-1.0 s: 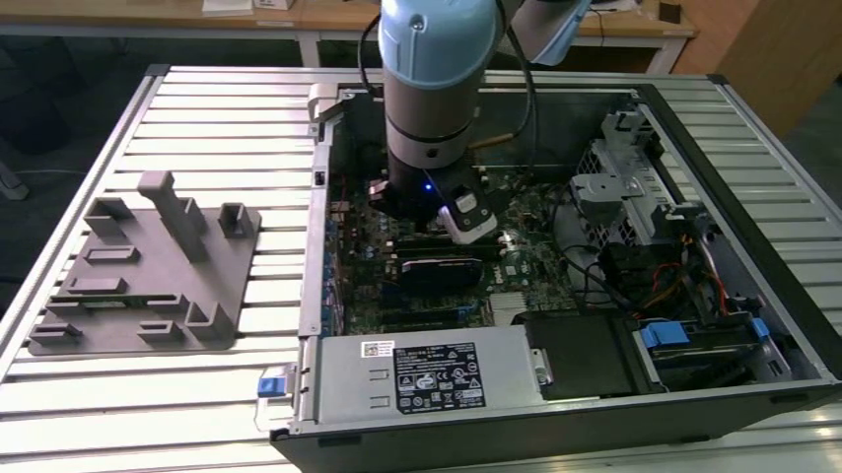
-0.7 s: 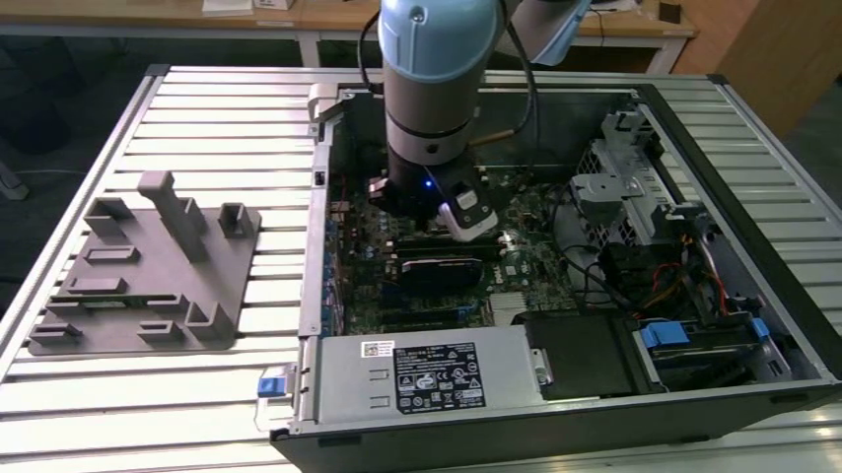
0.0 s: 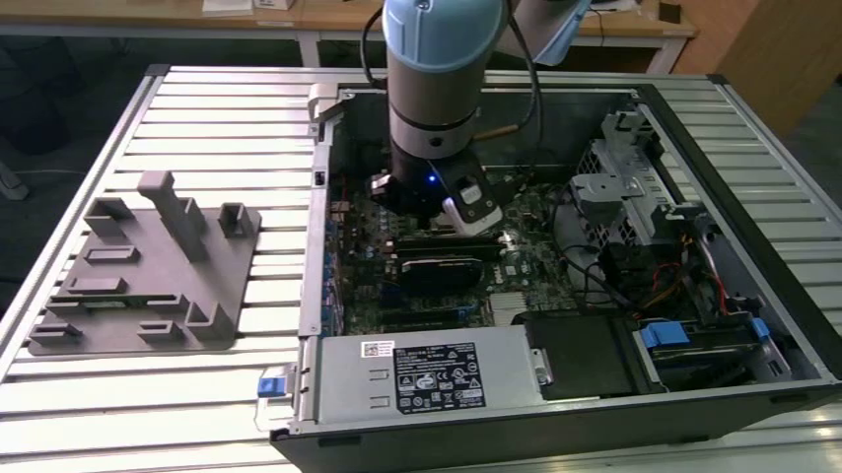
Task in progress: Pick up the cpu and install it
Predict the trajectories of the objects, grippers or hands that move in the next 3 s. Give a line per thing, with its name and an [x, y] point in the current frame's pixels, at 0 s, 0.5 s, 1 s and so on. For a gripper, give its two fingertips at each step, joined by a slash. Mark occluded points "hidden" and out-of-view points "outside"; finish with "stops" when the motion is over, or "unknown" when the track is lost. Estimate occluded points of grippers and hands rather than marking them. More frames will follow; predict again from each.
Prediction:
gripper: [422, 223]/[422, 223] [431, 222]/[430, 222] [441, 219]/[440, 219] [445, 214]/[445, 214] [449, 210]/[449, 210] stops

